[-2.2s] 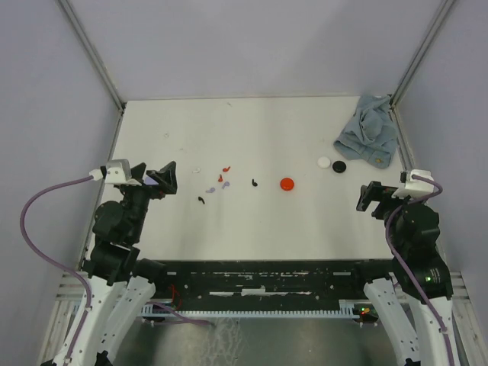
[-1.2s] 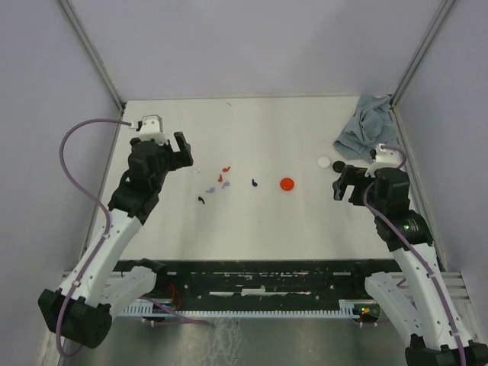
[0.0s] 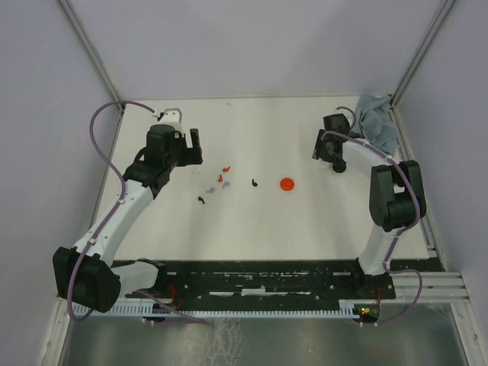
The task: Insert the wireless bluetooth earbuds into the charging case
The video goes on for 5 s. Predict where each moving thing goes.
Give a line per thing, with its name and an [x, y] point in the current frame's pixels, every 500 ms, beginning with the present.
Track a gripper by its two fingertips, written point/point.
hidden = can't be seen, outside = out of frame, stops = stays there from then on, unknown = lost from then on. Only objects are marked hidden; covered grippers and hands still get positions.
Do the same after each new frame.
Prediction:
white charging case: [324, 162] [324, 162] [321, 163] [305, 166] [288, 169] hidden hidden hidden hidden [247, 180] [247, 177]
robot's left gripper: [174, 151]/[199, 150] [175, 152]/[200, 151] [180, 152]/[204, 152] [196, 156]/[217, 158] [216, 168]/[231, 170] [234, 181]/[244, 183] [245, 187]/[252, 189] [250, 188]/[253, 189] [249, 188]/[251, 189] [246, 180]/[248, 183] [250, 177]/[252, 181]
robot's right gripper: [321, 158]/[338, 162] [318, 160]/[335, 165] [318, 161]/[332, 164] [299, 164]/[313, 162] [279, 176]/[291, 166] [263, 193]/[267, 177] [253, 197]/[253, 180] [249, 196]/[248, 177] [255, 198]/[255, 170] [259, 189]/[266, 164] [249, 176]/[253, 163]

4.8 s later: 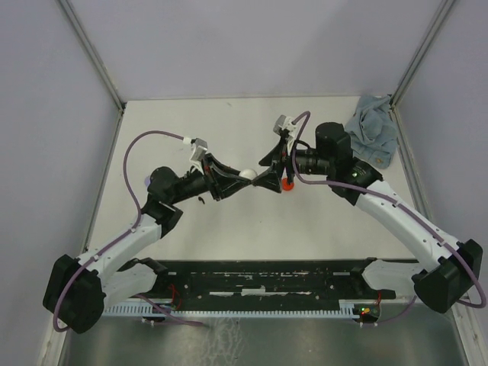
robot's right gripper: [253, 181]/[260, 163] [247, 176]/[249, 166] [248, 177]/[249, 170] [250, 176]/[250, 173] [252, 177]/[252, 174] [252, 180]/[253, 174] [255, 185]/[256, 175] [258, 179]/[260, 169] [261, 168]/[265, 159] [265, 176]/[269, 168] [257, 171]/[258, 165]

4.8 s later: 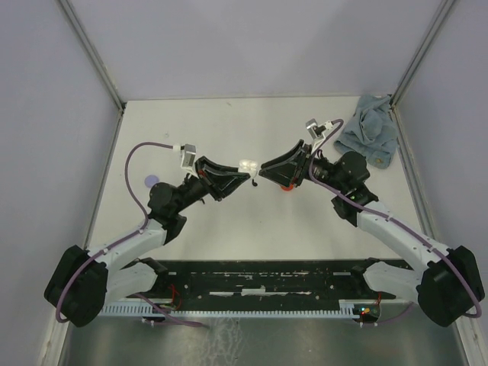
robot's right gripper: [260, 171]/[262, 165] [254, 168]/[255, 164] [253, 170]/[255, 166] [250, 172]/[251, 168] [250, 170]/[250, 167] [249, 171]/[249, 169] [249, 173]/[249, 170] [248, 174]/[248, 171] [245, 176]/[245, 171] [245, 173]/[245, 169] [244, 171]/[244, 167]

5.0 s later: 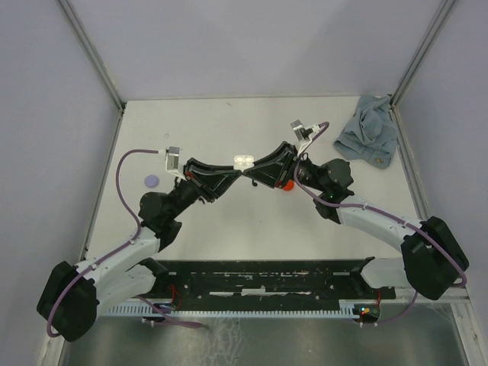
white charging case: [244, 163] [249, 171] [256, 181] [262, 188] [265, 188] [265, 187] [266, 187] [268, 187] [271, 187] [278, 186] [281, 185]
robot's left gripper: [240, 168]/[241, 170] [232, 167]/[237, 175] [210, 158]/[228, 161] [168, 154]/[187, 149] [159, 144]/[170, 140] [162, 136]/[169, 135] [164, 136]/[167, 136] [168, 140]/[170, 140] [198, 158]/[200, 158] [232, 203]/[233, 204] [231, 207]/[235, 209]
robot's right gripper: [244, 171]/[244, 167] [248, 178]/[249, 173] [258, 188]/[260, 182] [266, 197]/[267, 191] [268, 195]/[270, 189] [268, 194]/[270, 188] [268, 194]/[270, 188] [268, 194]/[270, 188] [272, 195]/[275, 190] [279, 193]/[282, 188] [280, 192]/[284, 187]

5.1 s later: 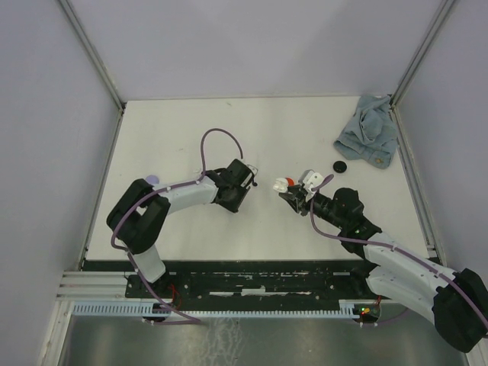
white charging case: [281, 185] [281, 185] [281, 185] [281, 185] [281, 185] [280, 186] [278, 185] [273, 180] [271, 178] stops
white earbud: hidden hidden hidden [227, 204] [228, 204] hidden [250, 180] [260, 170] [263, 173] [265, 175] [266, 175]
robot's left gripper: [230, 206]/[235, 209] [219, 202]/[230, 206] [212, 199]/[224, 202] [223, 201]/[231, 202] [226, 202]/[230, 202] [233, 193]/[235, 193] [249, 173]/[251, 173] [259, 166]/[260, 167] [263, 170]/[263, 171] [265, 172]/[266, 174] [265, 173]/[266, 175]
robot's right gripper: [280, 192]/[284, 187] [281, 192]/[285, 187] [281, 192]/[285, 187] [281, 192]/[285, 187] [281, 192]/[285, 187] [280, 192]/[284, 187] [277, 192]/[281, 187] [272, 188]/[276, 183] [269, 185]/[272, 180] stops

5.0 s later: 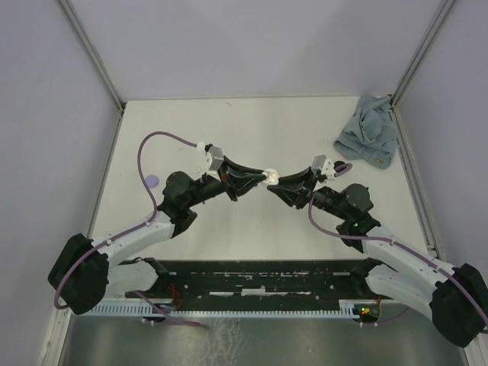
white charging case: [271, 177] [271, 177] [273, 177] [277, 181] [280, 185] [281, 186] [281, 187] [280, 188] [280, 188] [279, 186] [276, 181]
white earbud: [266, 175] [267, 177] [270, 177] [274, 182] [277, 186] [278, 187] [278, 187] [277, 189] [277, 189] [276, 187] [273, 181]
white earbud: [197, 170] [197, 170] hidden hidden [197, 170] [197, 170] [197, 170] [198, 169] [199, 168] [211, 168] [239, 167]
robot's left gripper: [265, 173]/[266, 175] [263, 174]/[266, 181] [245, 164]/[255, 172] [204, 162]/[219, 162] [196, 160]/[210, 161] [196, 163]/[207, 167] [195, 165]/[202, 167] [197, 169]/[200, 170] [193, 171]/[196, 171] [208, 160]/[211, 160] [232, 159]/[233, 159]
robot's right gripper: [268, 186]/[271, 180] [268, 186]/[271, 180] [271, 184]/[274, 179] [276, 189]/[280, 183] [279, 193]/[283, 188] [280, 193]/[283, 188] [280, 194]/[283, 189] [280, 195]/[283, 190] [280, 196]/[283, 190] [278, 196]/[282, 191] [276, 190]/[279, 184]

